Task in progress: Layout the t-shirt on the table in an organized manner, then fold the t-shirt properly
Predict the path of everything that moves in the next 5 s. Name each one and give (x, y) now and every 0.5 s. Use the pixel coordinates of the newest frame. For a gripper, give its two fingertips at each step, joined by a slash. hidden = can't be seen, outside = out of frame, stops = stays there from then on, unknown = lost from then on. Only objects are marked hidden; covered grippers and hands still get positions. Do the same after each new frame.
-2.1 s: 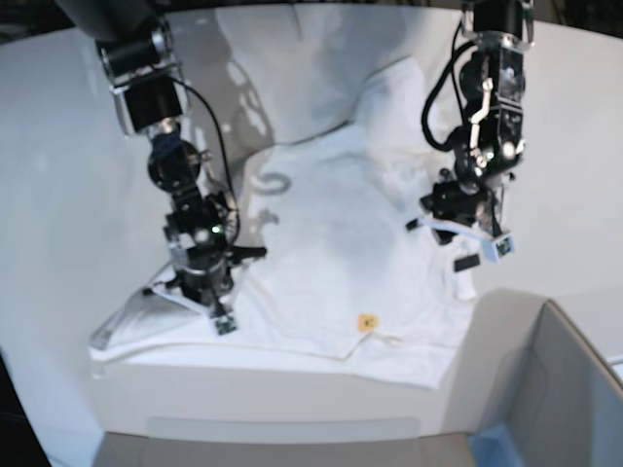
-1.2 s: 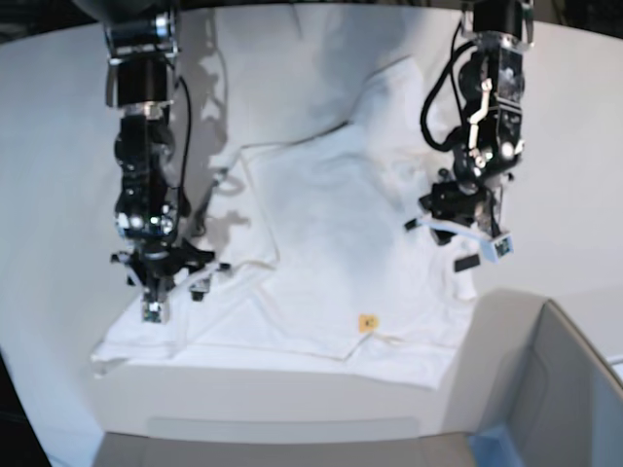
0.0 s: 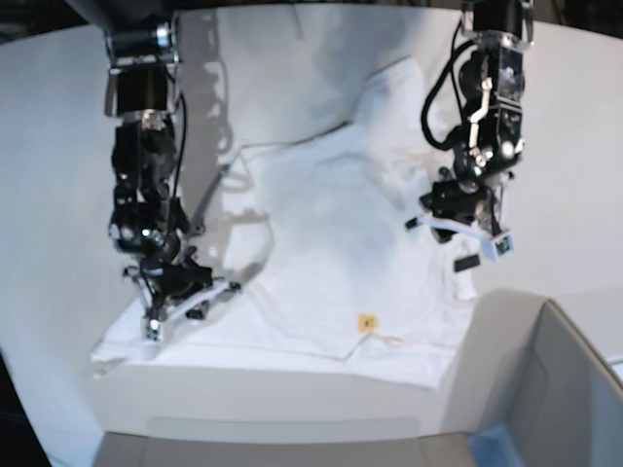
white t-shirt: (321, 257) (314, 254) (307, 251) (303, 248) (297, 243) (288, 234) (280, 225) (277, 210) (277, 211) (279, 232) (281, 253)
robot's left gripper: (439, 232)/(421, 239) (413, 182)/(394, 189) (405, 131)/(388, 139) (438, 121)/(411, 134) (417, 104)/(388, 113) (402, 97)/(387, 101) (428, 105)/(427, 106) (440, 92)/(439, 93) (436, 103)/(435, 104) (444, 141)/(443, 142) (474, 197)/(474, 198)
robot's right gripper: (194, 312)/(192, 312) (137, 263)/(136, 263) (110, 210)/(108, 209) (92, 199)/(90, 198) (72, 172)/(71, 172) (66, 148)/(64, 147) (45, 144)/(43, 143) (33, 146)/(32, 145) (36, 163)/(34, 162) (42, 171)/(40, 171) (52, 200)/(51, 200)

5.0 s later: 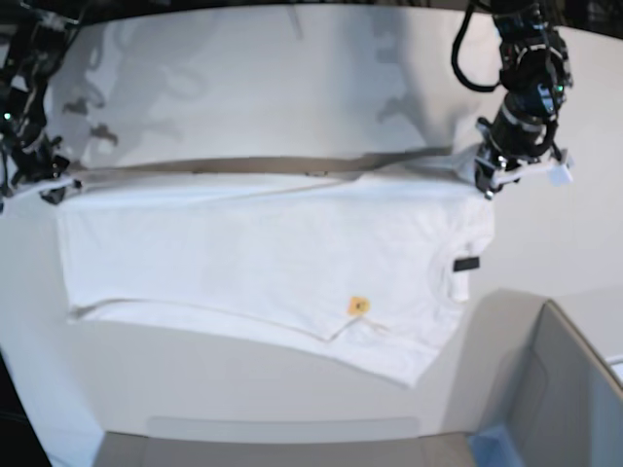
white t-shirt: (281, 253) (283, 262) (283, 268) (283, 269) stops
robot's left gripper: (474, 197)/(474, 198) (478, 245)/(477, 246) (451, 281)/(451, 282) (451, 287)/(451, 288) (460, 289)/(459, 291) (466, 295)/(461, 306) (480, 328)/(474, 340) (464, 270)/(457, 281) stops
robot's right gripper: (52, 200)/(51, 200) (57, 215)/(56, 214) (61, 208)/(60, 207) (58, 219)/(57, 219) (61, 219)/(60, 218) (65, 235)/(52, 226) (55, 273)/(34, 260) (52, 212)/(38, 195) (59, 225)/(44, 208) (103, 221)/(103, 221) (102, 236)/(102, 236)

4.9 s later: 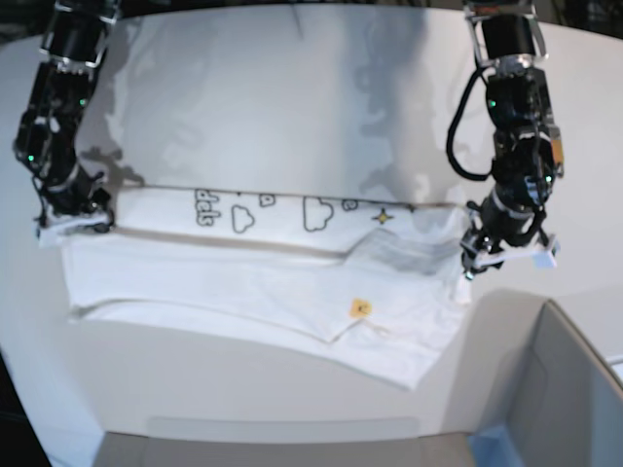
white t-shirt: (279, 271) (279, 271) (279, 271) (279, 271) (279, 271) (279, 271) (279, 271) (280, 266) (284, 238) (286, 202) (288, 181)
robot's left gripper: (463, 267)/(456, 278) (464, 268)/(457, 278) (458, 263)/(451, 274) (447, 253)/(440, 263) (451, 245)/(442, 258) (462, 233)/(451, 253) (469, 223)/(457, 243) (466, 228)/(460, 236) (462, 200)/(461, 201) (458, 142)/(457, 143) (461, 110)/(460, 111)
robot's right gripper: (103, 228)/(103, 228) (99, 268)/(99, 268) (63, 242)/(58, 238) (55, 199)/(45, 179) (71, 212)/(59, 194) (66, 218)/(54, 199) (73, 219)/(61, 201) (69, 216)/(69, 215) (71, 181)/(70, 180) (70, 134)/(69, 133) (71, 111)/(70, 111)

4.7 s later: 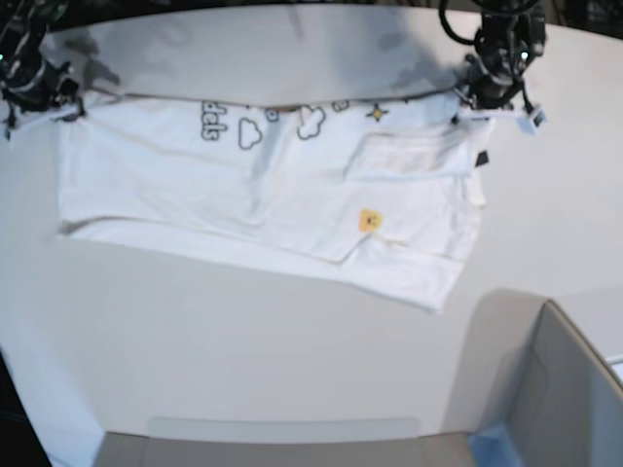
white t-shirt: (287, 185) (288, 179) (288, 175) (293, 174) (300, 172) stops
robot's left gripper: (456, 117)/(455, 118) (473, 100)/(467, 108) (467, 108)/(461, 119) (493, 108)/(488, 120) (506, 114)/(501, 126) (505, 114)/(501, 126) (507, 111)/(500, 128) (546, 102)/(541, 125) (426, 218)/(410, 234) (409, 223)/(389, 241) (413, 240)/(393, 258)
robot's right gripper: (72, 115)/(71, 114) (73, 114)/(68, 109) (63, 126)/(51, 116) (33, 135)/(21, 123) (42, 166)/(28, 156) (116, 172)/(115, 172) (127, 159)/(127, 159) stops

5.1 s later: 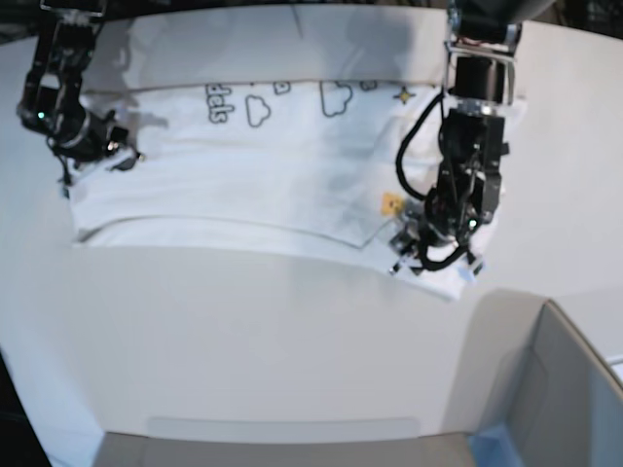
white t-shirt: (304, 175) (303, 175) (303, 175) (303, 175) (303, 175) (303, 175) (303, 175) (303, 174) (302, 169) (299, 159) (296, 153)
robot's left gripper: (409, 244)/(389, 263) (401, 254)/(394, 260) (399, 255)/(397, 257) (399, 254)/(396, 257) (399, 254)/(396, 256) (399, 254)/(397, 256) (398, 255)/(396, 257) (396, 270)/(393, 272) (418, 254)/(417, 255) (406, 192)/(404, 193) (401, 172)/(400, 174)
robot's right gripper: (126, 160)/(126, 160) (124, 156)/(124, 156) (114, 188)/(114, 188) (71, 228)/(59, 216) (91, 244)/(80, 233) (92, 242)/(82, 232) (91, 248)/(91, 247) (84, 249)/(84, 248) (96, 233)/(96, 233) (95, 198)/(95, 198) (81, 176)/(80, 176)

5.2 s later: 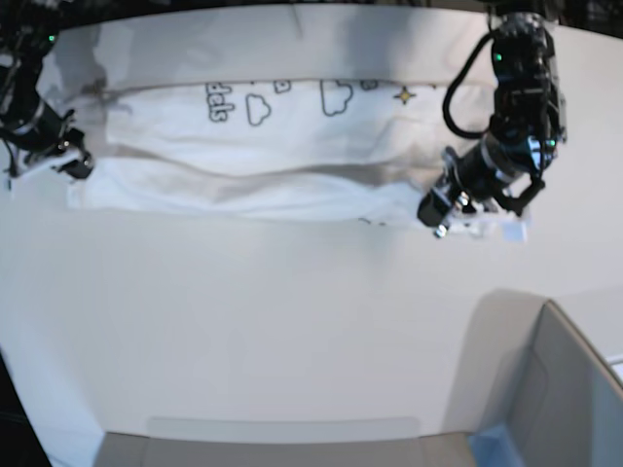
white t-shirt: (295, 152) (294, 150) (294, 148) (293, 142) (290, 139) (290, 139) (290, 139) (291, 141) stops
robot's left gripper: (412, 224)/(410, 226) (375, 175)/(374, 176) (409, 147)/(408, 148) (389, 116)/(388, 118) (394, 114)/(393, 115) (397, 99)/(388, 113) (398, 92)/(389, 106) (396, 92)/(388, 106) (444, 111)/(438, 126) (436, 159)/(429, 174) (439, 139)/(429, 153)
robot's right gripper: (83, 174)/(82, 174) (83, 174)/(83, 174) (86, 152)/(85, 151) (88, 130)/(88, 130) (64, 136)/(64, 136) (69, 138)/(58, 128) (93, 192)/(78, 185) (174, 180)/(160, 174) stops

